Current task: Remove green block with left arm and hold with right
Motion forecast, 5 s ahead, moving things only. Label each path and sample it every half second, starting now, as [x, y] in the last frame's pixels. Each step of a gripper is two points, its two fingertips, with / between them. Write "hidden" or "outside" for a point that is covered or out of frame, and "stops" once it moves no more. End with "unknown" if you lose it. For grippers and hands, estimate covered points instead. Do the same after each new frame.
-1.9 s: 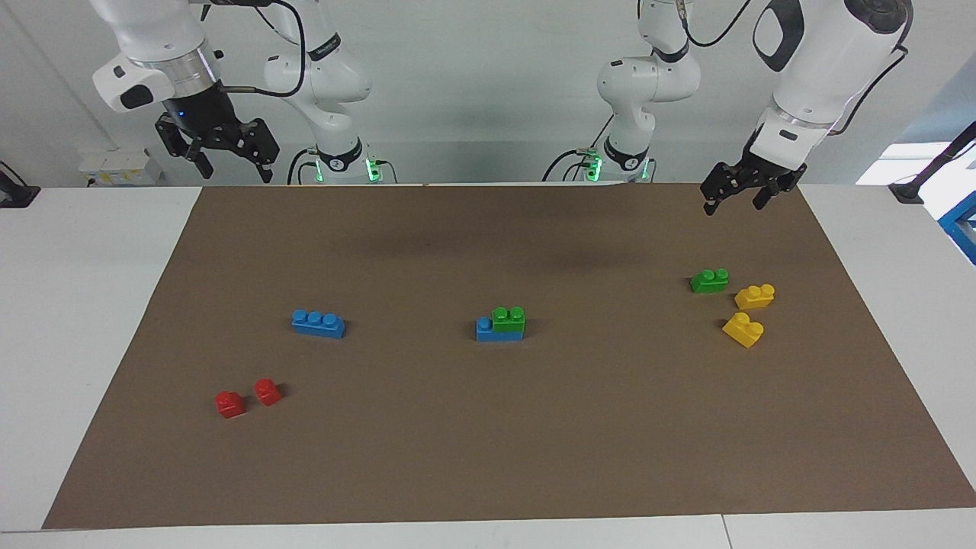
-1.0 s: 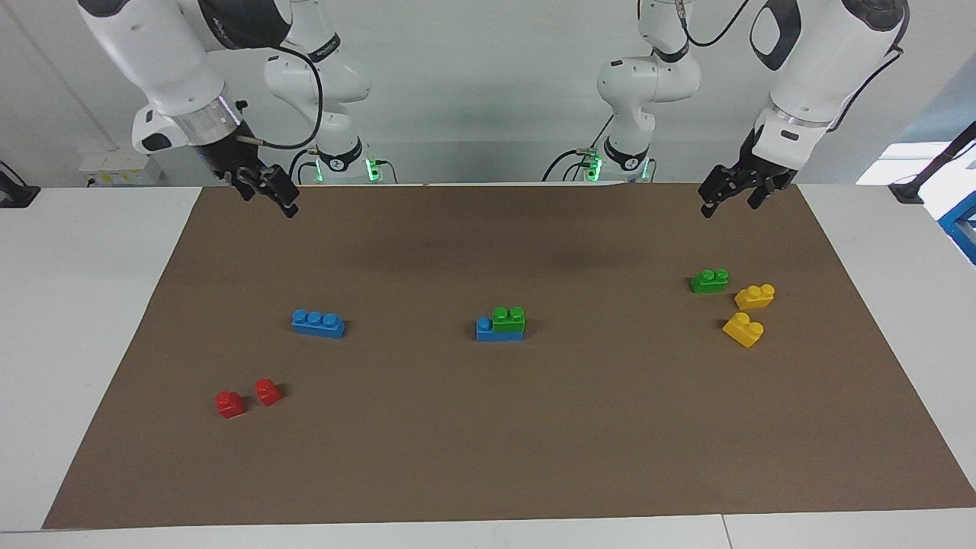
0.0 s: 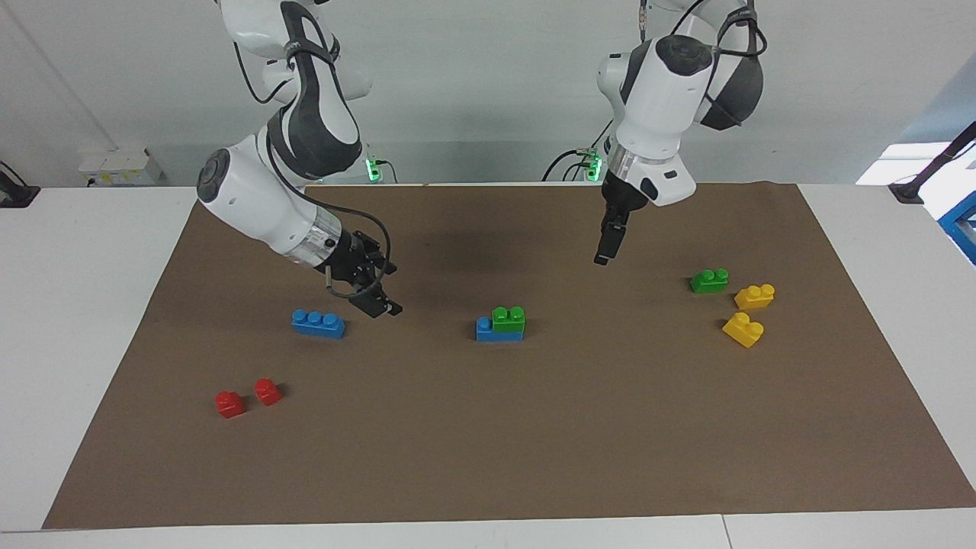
robot's left gripper: [600, 263]/[605, 230] [558, 299]/[553, 261] [535, 326]/[527, 288] [525, 332]/[515, 294] [521, 333]/[511, 296] [521, 334]/[510, 298] [521, 335]/[509, 300] [519, 334]/[508, 300] [520, 335]/[508, 301] [519, 334]/[510, 308] [518, 331]/[514, 318]
robot's right gripper: [395, 275]/[400, 312] [427, 297]/[427, 335] [448, 299]/[449, 334] [464, 300]/[465, 337] [471, 307]/[470, 344] [482, 312]/[481, 347] [484, 316]/[483, 350] [486, 320]/[485, 350] [489, 329]/[489, 342] stops

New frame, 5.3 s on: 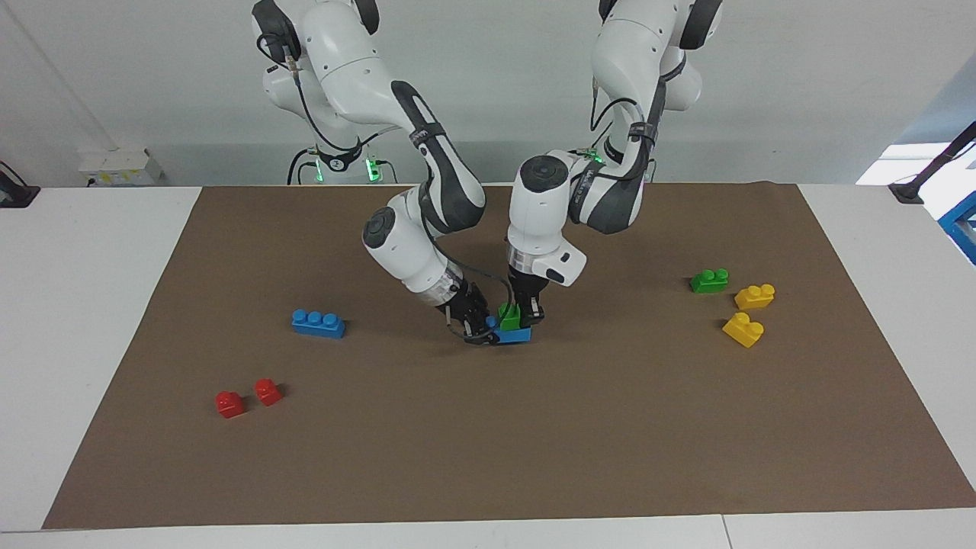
green block: [512, 319] [552, 291] [608, 288] [669, 297] [677, 308] [673, 315] stops
long blue block: [508, 331] [458, 329] [382, 332] [339, 350] [330, 359] [333, 365] [341, 372] [343, 377] stops
robot's left gripper: [525, 327]/[520, 314] [564, 298]/[557, 285] [626, 304]/[623, 290] [679, 311]/[682, 298] [682, 323]/[688, 312] [677, 332]/[684, 322] [672, 336]/[692, 315] [696, 328]/[723, 305] [720, 260]/[761, 247] [722, 227]/[767, 217] [716, 217]/[764, 211]
robot's right gripper: [495, 329]/[496, 341] [449, 331]/[452, 344] [347, 339]/[353, 350] [324, 358]/[329, 369] [315, 363]/[320, 375] [320, 368]/[322, 381] [330, 371]/[331, 385] [334, 377]/[333, 391] [336, 377]/[333, 392] [335, 362]/[329, 397] [320, 315]/[317, 355]

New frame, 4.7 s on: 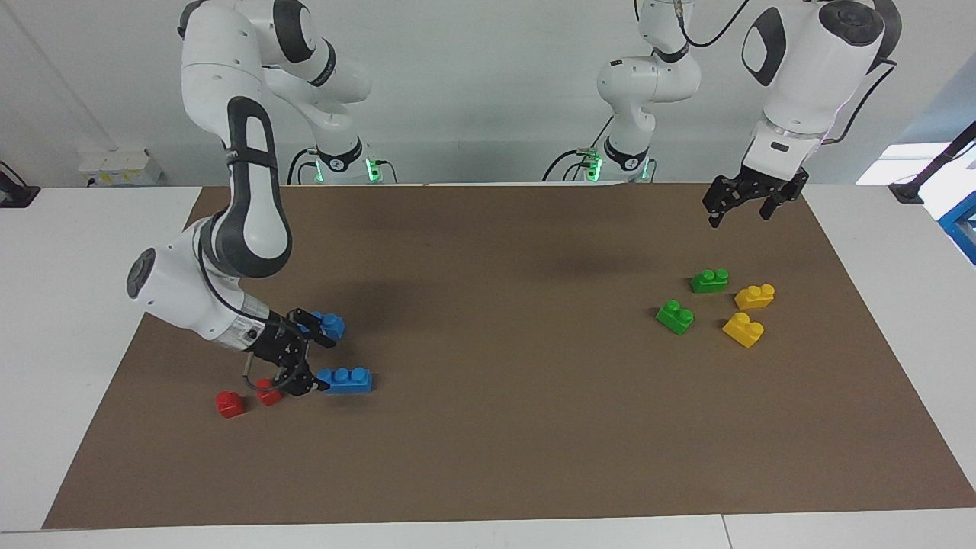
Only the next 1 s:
robot's right gripper: [333, 348]/[327, 386] [306, 285]/[309, 323] [263, 232]/[293, 249]

